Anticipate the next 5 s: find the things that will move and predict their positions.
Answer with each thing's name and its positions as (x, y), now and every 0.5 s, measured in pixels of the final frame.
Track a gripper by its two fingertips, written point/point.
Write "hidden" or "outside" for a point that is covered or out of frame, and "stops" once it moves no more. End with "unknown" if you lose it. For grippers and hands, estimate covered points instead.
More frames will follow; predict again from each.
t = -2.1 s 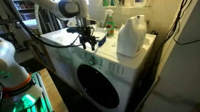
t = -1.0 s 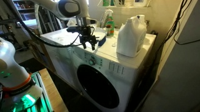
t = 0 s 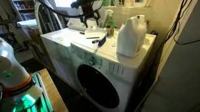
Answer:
gripper: (98, 25)/(88, 28) (103, 29)/(94, 31) (104, 29)/(95, 30) (106, 33)/(97, 33) (107, 36)/(99, 35) (106, 38)/(101, 38) (104, 37)/(101, 36) (103, 37)/(100, 36) (104, 39)/(101, 38) (105, 40)/(102, 39) (105, 40)/(99, 38)

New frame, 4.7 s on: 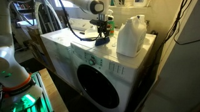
blue and white hand brush: (98, 40) (98, 40) (98, 40) (98, 40) (98, 39) (98, 37) (97, 37) (96, 37) (95, 38) (94, 36) (94, 35)
gripper: (106, 40)/(101, 38) (104, 41)/(98, 39) (101, 42)/(96, 39) (102, 41)/(97, 39) (102, 42)/(100, 41) (100, 38)/(97, 37) (99, 38)/(97, 37) (97, 39)/(95, 38) (96, 39)/(94, 38) (96, 37)/(94, 37) (94, 35)/(93, 34)

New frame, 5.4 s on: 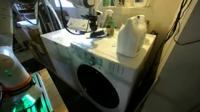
gripper: (94, 34)/(93, 33) (95, 38)/(93, 37) (95, 38)/(93, 37) (94, 37)/(93, 36) (94, 36)/(92, 35) (94, 33)/(92, 32) (96, 37)/(94, 36) (96, 38)/(94, 37) (95, 37)/(93, 36) (95, 37)/(93, 36) (93, 35)/(92, 34)

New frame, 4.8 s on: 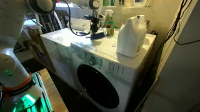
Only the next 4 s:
blue and white hand brush: (94, 35) (92, 33) (92, 31) (96, 31) (100, 35) (103, 37) (104, 39) (105, 40) (107, 43)
gripper: (94, 36)/(93, 35) (92, 34)/(91, 33) (93, 32)/(91, 31) (99, 32)/(96, 31) (104, 35)/(101, 34) (106, 38)/(102, 37) (107, 40)/(103, 39) (108, 39)/(104, 39) (110, 35)/(102, 36)

